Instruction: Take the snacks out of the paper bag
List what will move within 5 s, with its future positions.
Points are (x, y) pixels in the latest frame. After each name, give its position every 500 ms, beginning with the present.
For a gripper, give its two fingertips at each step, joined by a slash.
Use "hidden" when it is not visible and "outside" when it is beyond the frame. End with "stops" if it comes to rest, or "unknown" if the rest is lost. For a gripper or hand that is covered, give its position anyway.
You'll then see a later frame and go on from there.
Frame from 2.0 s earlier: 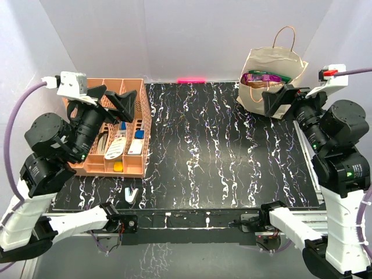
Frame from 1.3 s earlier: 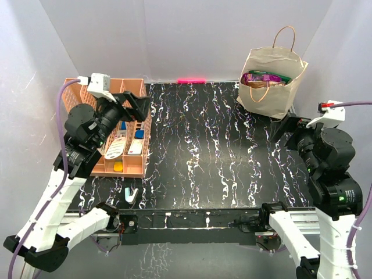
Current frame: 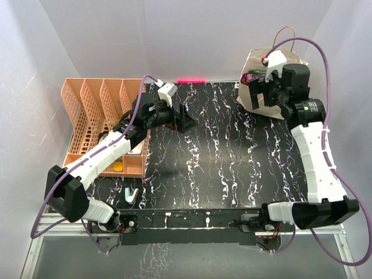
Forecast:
paper bag: (271, 83) (271, 83) (271, 83) (268, 84) (259, 94) (234, 111) (229, 112) (228, 113) (228, 113) (232, 112) (235, 113)
green snack bag: (271, 77) (271, 77) (271, 77) (269, 78) (261, 88) (235, 102) hidden hidden (235, 105) (236, 104) (241, 103)
purple snack bag: (262, 79) (262, 79) (262, 79) (262, 81) (255, 92) hidden hidden (227, 108) (227, 108) (228, 107) (232, 107)
robot's left gripper: (184, 118)/(198, 124) (185, 121)/(198, 127) (185, 123)/(198, 128) (184, 122)/(197, 127) (184, 123)/(197, 127) (161, 118)/(179, 119) (145, 125)/(162, 123) (170, 133)/(182, 129) (169, 137)/(182, 134) (173, 141)/(185, 136) (180, 140)/(191, 135)
robot's right gripper: (252, 97)/(275, 88) (243, 101)/(262, 91) (249, 97)/(256, 94) (242, 101)/(243, 100) (222, 114)/(222, 114) (182, 123)/(182, 123) (175, 119)/(190, 114) (221, 87)/(247, 86) (242, 66)/(255, 64) (255, 56)/(256, 56) (278, 54)/(279, 54)

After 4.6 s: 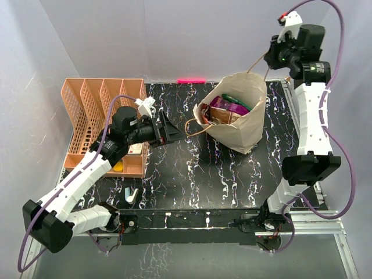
paper bag: (234, 112) (235, 114) (237, 116) (236, 122) (235, 127) (237, 139) (236, 149) (237, 148) (239, 146) stops
brown snack bag: (224, 119) (227, 119) (230, 119) (231, 125) (229, 132) (234, 146) (234, 153) (235, 152) (236, 150) stops
red Doritos bag: (213, 119) (215, 118) (218, 118) (217, 124) (216, 132) (223, 151) (227, 160) (228, 160) (231, 157) stops
green snack bag: (237, 103) (242, 103) (247, 103) (247, 107) (245, 112) (247, 127) (250, 142) (250, 139) (250, 132) stops
purple snack bag: (229, 107) (233, 107) (238, 107) (237, 112) (235, 118) (234, 128) (233, 135) (233, 134) (235, 132) stops
robot's left gripper: (175, 141)/(186, 136) (180, 140)/(191, 135) (172, 138)/(186, 135) (172, 132)/(189, 130) (192, 146)/(192, 146) (213, 181)/(213, 181) (207, 190)/(209, 190) (201, 177)/(211, 191) (228, 159)/(231, 171) (233, 136)/(236, 146) (233, 141)/(234, 148)
robot's right gripper: (265, 56)/(266, 56) (278, 53)/(279, 53) (255, 75)/(255, 75) (252, 85)/(252, 85) (250, 94)/(250, 94) (257, 112)/(257, 112) (253, 133)/(254, 133) (255, 127)/(255, 127) (255, 110)/(256, 110) stops

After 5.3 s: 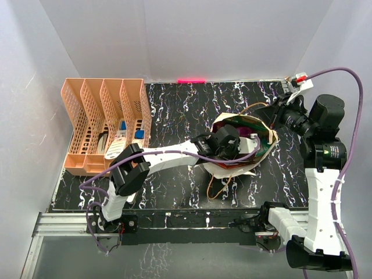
brown snack bag: (237, 149) (228, 143) (220, 138) (179, 138) (174, 134) (176, 165) (176, 164) (176, 154) (179, 144) (180, 141) (180, 141)
robot's left gripper: (233, 144)/(233, 144) (232, 142)/(232, 142) (206, 134)/(206, 134) (166, 133)/(166, 133) (169, 123)/(169, 123) (162, 139)/(174, 152) (168, 152)/(182, 157) (171, 140)/(186, 141) (170, 136)/(187, 136) (183, 152)/(194, 157) (215, 164)/(219, 165)
robot's right gripper: (256, 110)/(256, 110) (261, 110)/(261, 110) (262, 112)/(262, 112) (264, 112)/(264, 112) (267, 109)/(267, 109) (266, 110)/(267, 109) (265, 112)/(265, 112) (265, 112)/(266, 112) (266, 112)/(266, 112) (265, 115)/(265, 115) (264, 116)/(265, 116)

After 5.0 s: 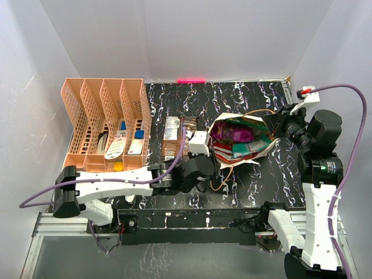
red Doritos bag: (231, 151) (231, 151) (231, 151) (231, 151) (232, 151) (232, 152) (210, 140) (178, 137) (172, 142) (183, 139) (191, 137)
purple snack bag: (233, 134) (233, 134) (233, 134) (234, 135) (235, 136) (236, 137) (235, 139) stops
robot's left gripper: (215, 164)/(219, 164) (213, 160)/(219, 159) (207, 155)/(212, 153) (209, 152)/(215, 150) (214, 144)/(214, 144) (222, 128)/(222, 128) (221, 116)/(221, 116) (170, 114)/(170, 114) (173, 122)/(173, 122) (185, 120)/(185, 120) (185, 120)/(185, 120)
robot's right gripper: (264, 116)/(264, 116) (264, 116)/(264, 116) (264, 116)/(264, 116) (264, 116)/(264, 116) (264, 117)/(264, 116) (265, 116)/(265, 116) (268, 113)/(269, 113) (271, 113)/(271, 113) stops

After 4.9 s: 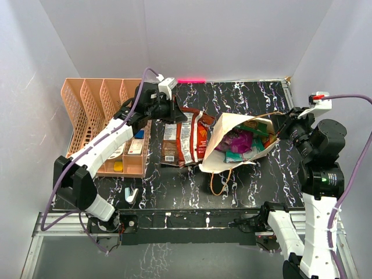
paper bag: (237, 142) (237, 142) (237, 142) (237, 142) (237, 142) (237, 142) (237, 142) (237, 142) (238, 149) (237, 150) (236, 152)
red Doritos bag: (192, 136) (179, 141) (179, 140) (179, 138) (178, 137) (178, 137) (180, 138) stops
green snack bag: (252, 129) (252, 129) (252, 129) (252, 129) (252, 129) (252, 129) (252, 129) (252, 129) (252, 139) (252, 147) (251, 147)
purple snack bag: (234, 141) (234, 141) (234, 141) (234, 141) (234, 141) (234, 141) (234, 141) (234, 141) (235, 146) (232, 148) (234, 149)
robot's left gripper: (187, 119)/(187, 119) (176, 131)/(176, 131) (180, 127)/(180, 127) (179, 125)/(179, 125) (159, 125)/(173, 124) (159, 140)/(175, 142) (169, 150)/(182, 151) (166, 142)/(181, 144) (212, 154)/(218, 169) (230, 170)/(234, 184) (237, 153)/(239, 160)
robot's right gripper: (272, 115)/(273, 115) (272, 115)/(273, 115) (272, 114)/(272, 114) (271, 114)/(272, 114) (272, 114)/(272, 114) (272, 114)/(272, 114) (272, 114)/(272, 114) (271, 114)/(272, 114) (259, 120)/(259, 120) (244, 137)/(244, 137) (249, 130)/(249, 129)

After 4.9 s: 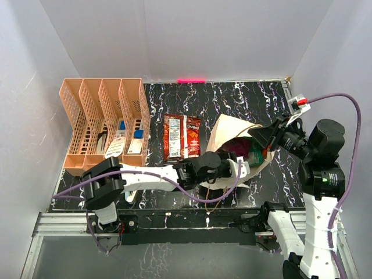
paper bag: (236, 152) (235, 153) (235, 153) (238, 158) (237, 163) (236, 164) (237, 164) (239, 160) (244, 150) (252, 135) (250, 136)
green snack bag: (251, 147) (249, 146) (248, 146) (245, 147) (245, 146) (247, 149) (243, 157) (237, 153) (212, 137) (170, 124) (184, 119)
purple snack bag: (234, 149) hidden hidden (237, 158) hidden (235, 164) (237, 160) (239, 157) (239, 152) (238, 143) (240, 141)
teal snack packet: (244, 159) (242, 160) (241, 161) (241, 166) (239, 174) (238, 177) (238, 177) (241, 173) (241, 165) (237, 155) (237, 154)
robot's left gripper: (236, 157)/(238, 164) (248, 138)/(250, 148) (253, 132)/(253, 134) (243, 140)/(243, 140) (244, 149)/(244, 149) (250, 152)/(250, 152) (250, 167)/(250, 167) (248, 145)/(248, 145) (195, 98)/(195, 98) (171, 89)/(171, 89) (184, 93)/(184, 93)
robot's right gripper: (249, 129)/(249, 129) (249, 130)/(250, 130) (250, 129)/(250, 129) (255, 126)/(255, 126) (260, 114)/(261, 114) (248, 116)/(248, 116) (258, 107)/(259, 107) (263, 101)/(263, 101) (281, 95)/(281, 95) (297, 82)/(298, 82) (297, 87)/(298, 87)

